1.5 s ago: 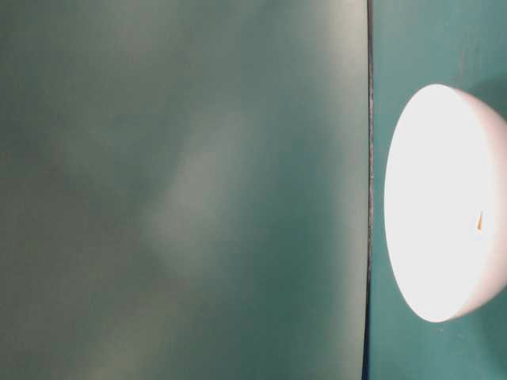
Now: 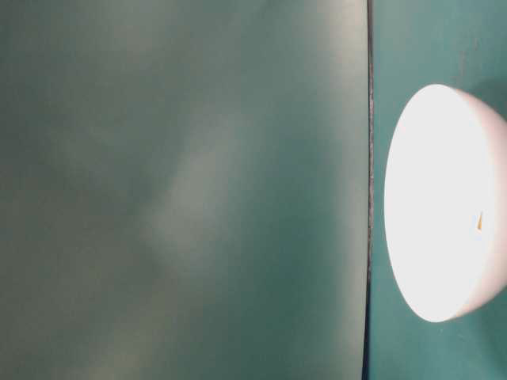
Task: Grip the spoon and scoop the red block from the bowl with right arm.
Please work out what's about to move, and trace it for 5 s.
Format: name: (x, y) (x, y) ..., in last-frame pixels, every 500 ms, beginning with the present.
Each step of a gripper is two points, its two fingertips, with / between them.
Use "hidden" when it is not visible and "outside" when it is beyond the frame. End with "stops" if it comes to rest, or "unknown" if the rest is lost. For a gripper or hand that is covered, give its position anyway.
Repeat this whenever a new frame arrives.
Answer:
red plastic spoon: hidden hidden hidden hidden hidden hidden hidden hidden hidden (330, 70) (308, 104)
robot's right gripper: outside outside outside outside outside outside outside outside outside outside outside/(239, 22)

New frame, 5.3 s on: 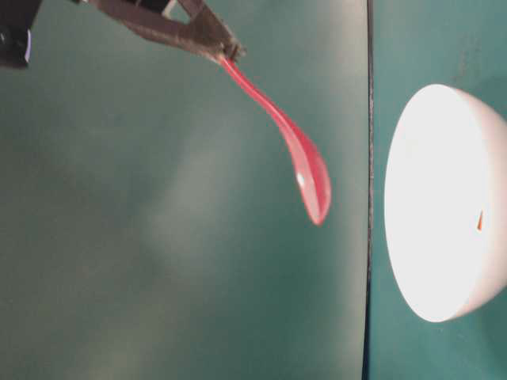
red plastic spoon: (286, 137) (341, 131) (396, 132) (431, 144) (438, 174) (429, 200) (411, 214) (396, 221) (384, 227) (387, 225) (403, 219)
small red block: (488, 221) (488, 221) (488, 221) (486, 227) (478, 249) (468, 272) (452, 288) (437, 296) (425, 303) (430, 303) (448, 298)
robot's right gripper: (213, 46)/(231, 62) (251, 54)/(263, 58) (331, 79)/(332, 81) (369, 84)/(361, 86) (379, 129)/(369, 125) (370, 160)/(362, 151) (359, 169)/(354, 157) (316, 170)/(317, 158) (308, 180)/(311, 167) (312, 183)/(314, 170) (326, 179)/(327, 167)

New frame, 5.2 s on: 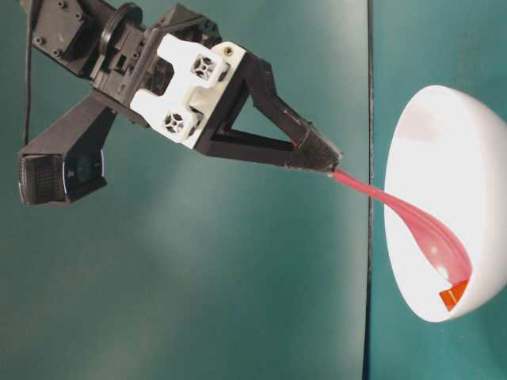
red plastic spoon: (411, 217) (408, 225) (409, 226) (407, 230) (396, 216) (379, 217) (382, 163) (390, 103) hidden hidden hidden
small red block: (455, 296) (449, 300) (450, 296) (448, 297) (440, 294) (469, 199) hidden (491, 219) hidden hidden hidden
robot's right gripper: (329, 181)/(329, 169) (330, 189)/(330, 176) (331, 192)/(332, 178) (331, 197)/(332, 182) (322, 182)/(328, 167) (304, 166)/(313, 155) (293, 132)/(302, 124) outside outside outside outside

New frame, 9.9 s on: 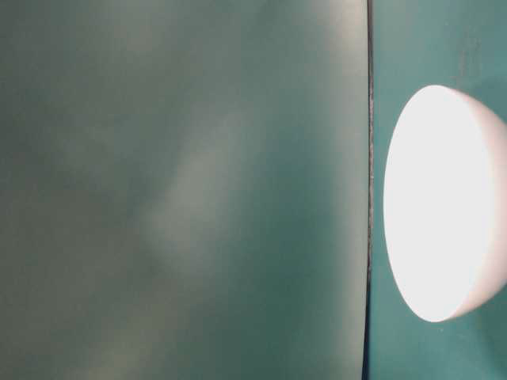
red plastic spoon: hidden hidden hidden (300, 90) (375, 149) (410, 145) (446, 140) (434, 185) (415, 203) (365, 167) (317, 156)
small red block: hidden hidden hidden hidden (490, 220) (487, 225) (483, 230) (466, 261) (444, 272) (382, 236) (326, 220)
robot's right gripper: outside outside outside outside (320, 105)/(333, 95) (374, 90)/(370, 78) (410, 122)/(401, 106) (391, 180)/(387, 157) (367, 194)/(372, 168) (320, 140)/(336, 116) (275, 119)/(299, 99)

